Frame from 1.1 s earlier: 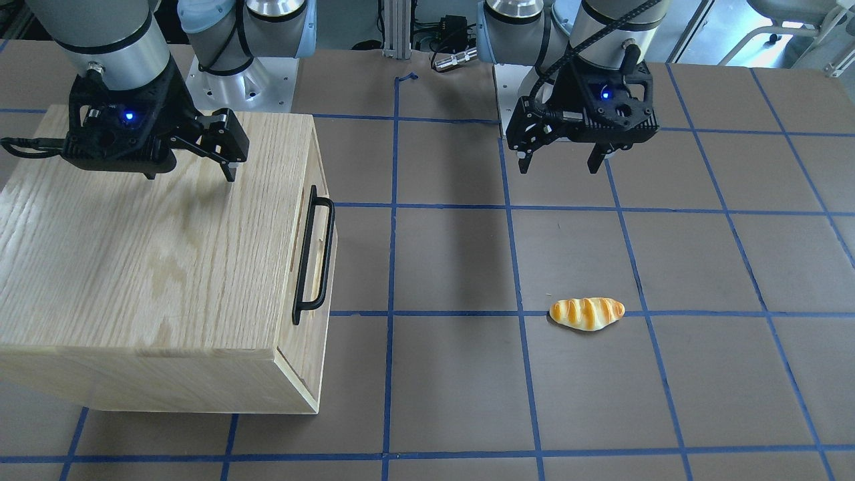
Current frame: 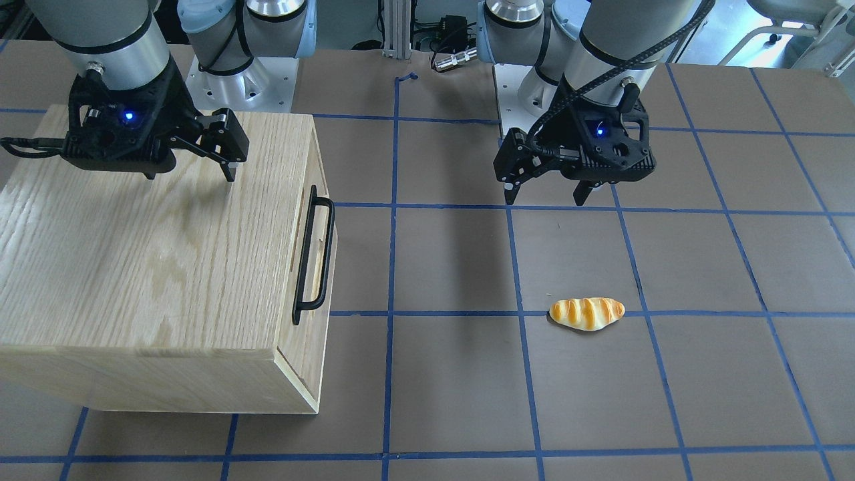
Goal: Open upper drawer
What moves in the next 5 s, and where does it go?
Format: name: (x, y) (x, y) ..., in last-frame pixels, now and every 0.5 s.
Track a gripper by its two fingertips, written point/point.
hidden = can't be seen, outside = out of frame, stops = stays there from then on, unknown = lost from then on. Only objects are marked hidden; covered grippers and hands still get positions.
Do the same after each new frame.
robot's left gripper: (573, 201)/(510, 201) (568, 213)/(504, 214) (483, 262)/(420, 264) (418, 267)/(354, 266) (390, 269)/(327, 266) (379, 270)/(317, 266) (374, 271)/(313, 267) (374, 273)/(313, 268) (375, 275)/(315, 268) (378, 274)/(318, 266) (389, 278)/(329, 269)

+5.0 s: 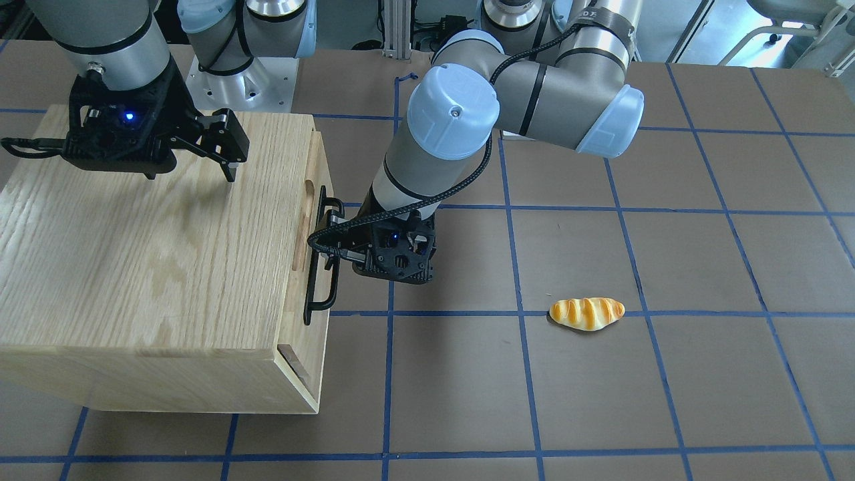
wooden upper drawer with black handle: (200, 258) (225, 258) (250, 258) (270, 258) (286, 258) (301, 258) (306, 258) (321, 258) (334, 258) stops
robot's left gripper: (390, 278)/(330, 269) (413, 285)/(354, 275) (437, 290)/(378, 281) (454, 295)/(395, 286) (464, 298)/(406, 288) (484, 301)/(427, 291) (499, 297)/(441, 286) (537, 264)/(477, 255) (592, 209)/(528, 204) (639, 166)/(571, 164) (635, 165)/(568, 162)

